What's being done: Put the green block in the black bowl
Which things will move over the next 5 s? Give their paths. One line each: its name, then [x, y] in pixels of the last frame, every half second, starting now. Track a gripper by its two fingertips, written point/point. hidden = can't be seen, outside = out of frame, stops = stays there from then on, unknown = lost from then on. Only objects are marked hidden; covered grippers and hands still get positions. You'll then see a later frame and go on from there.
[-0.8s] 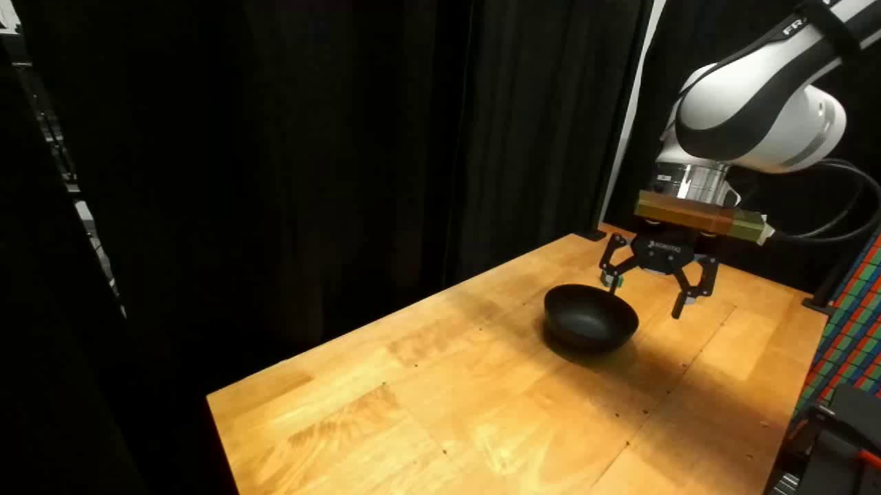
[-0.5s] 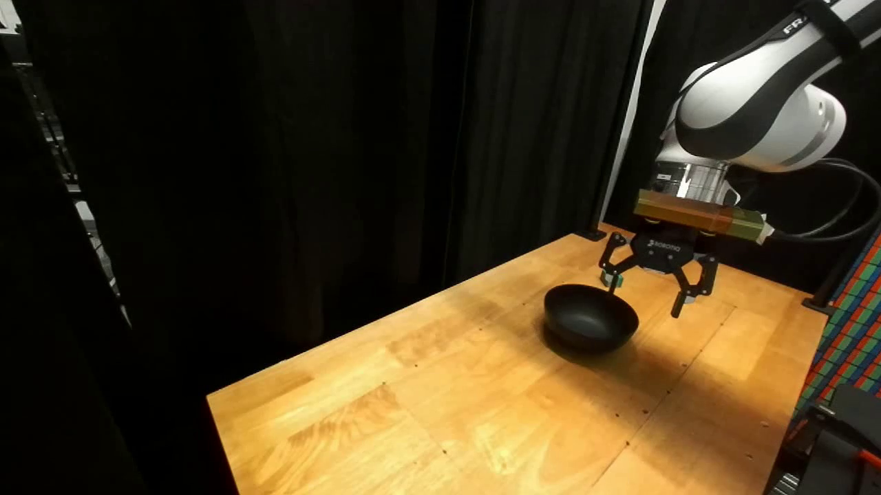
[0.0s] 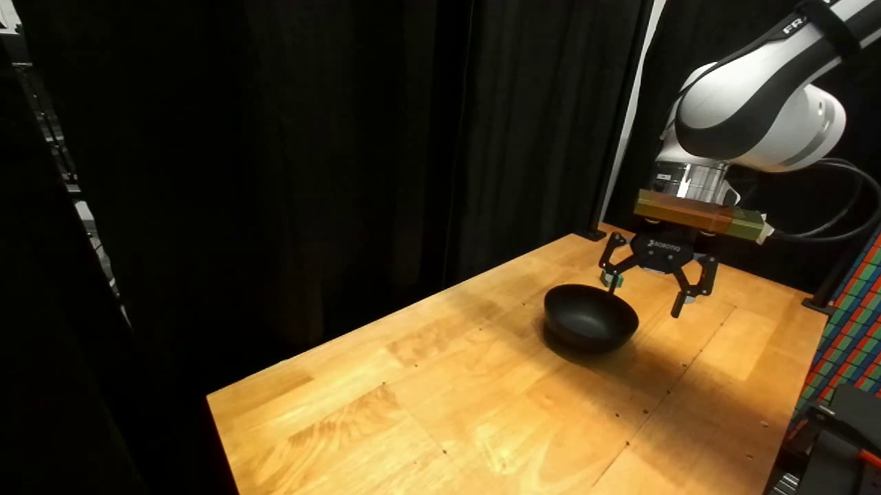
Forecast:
green block: [611, 278] [611, 278] [611, 278] [611, 278] [611, 278] [611, 278] [611, 278] [611, 278] [609, 276] [605, 272] [595, 261]
gripper: [673, 316]/[613, 299] [673, 316]/[613, 299] [673, 316]/[613, 299] [673, 316]/[613, 299] [660, 308]/[603, 290] [599, 261]/[563, 240] [628, 272]/[593, 261] [625, 282]/[593, 272] [621, 282]/[593, 270] [614, 281]/[600, 275] [601, 271]/[588, 264]

